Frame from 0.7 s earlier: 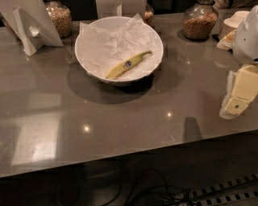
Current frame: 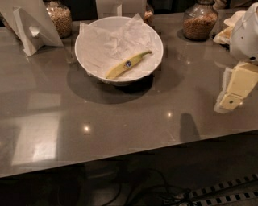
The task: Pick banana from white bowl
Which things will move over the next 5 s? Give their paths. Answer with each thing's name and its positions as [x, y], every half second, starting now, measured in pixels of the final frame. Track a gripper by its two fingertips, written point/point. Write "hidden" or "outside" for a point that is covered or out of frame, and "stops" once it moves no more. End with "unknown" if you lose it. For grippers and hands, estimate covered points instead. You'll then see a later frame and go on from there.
robot gripper: [220, 110]/[215, 40] [199, 92]/[196, 27] [179, 74]/[176, 13] [158, 57]/[150, 2] [148, 52]/[137, 0] [143, 55]/[128, 2] [135, 57]/[120, 19] [128, 57]/[118, 39] [126, 62]/[118, 46] [126, 68]/[117, 51] [127, 71]/[119, 55]

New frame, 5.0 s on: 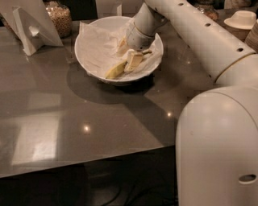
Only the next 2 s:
yellow banana with sticker: [127, 64] [125, 64] [123, 62] [121, 59] [119, 57]
robot gripper: [127, 71]/[119, 55] [126, 71]/[120, 57] [125, 68]/[120, 56] [125, 65]/[120, 54] [124, 62]/[119, 51]

